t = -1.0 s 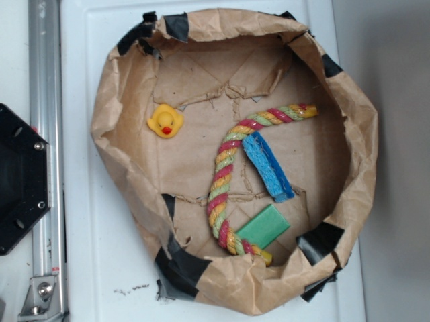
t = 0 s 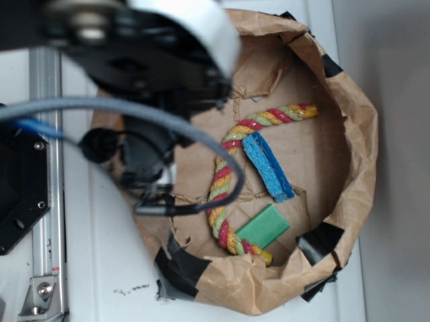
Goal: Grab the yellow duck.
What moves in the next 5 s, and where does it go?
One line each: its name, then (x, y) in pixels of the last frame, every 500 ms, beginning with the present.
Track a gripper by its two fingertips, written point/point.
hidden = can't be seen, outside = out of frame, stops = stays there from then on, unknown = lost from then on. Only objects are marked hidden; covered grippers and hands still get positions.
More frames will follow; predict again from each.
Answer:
black robot gripper: (155, 180)/(158, 80) (168, 164)/(184, 75) (169, 157)/(191, 74) (168, 150)/(194, 73) (163, 141)/(184, 71) (164, 144)/(181, 81) (166, 142)/(180, 78) (169, 146)/(183, 78) (177, 154)/(192, 86) (177, 154)/(194, 85) (178, 153)/(197, 85)

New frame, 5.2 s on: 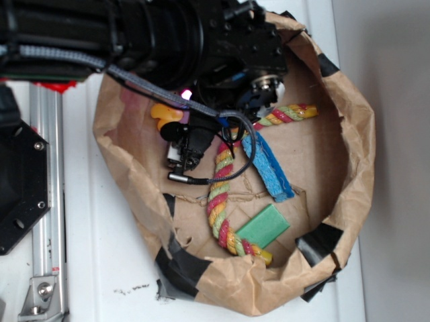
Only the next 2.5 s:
yellow rubber duck: (167, 117) (161, 119) (155, 126) (153, 130) stops
black robot gripper: (178, 153)/(198, 85) (158, 159)/(178, 87) (148, 164)/(168, 93) (148, 164)/(164, 103) (148, 157)/(161, 111) (149, 152)/(159, 118)

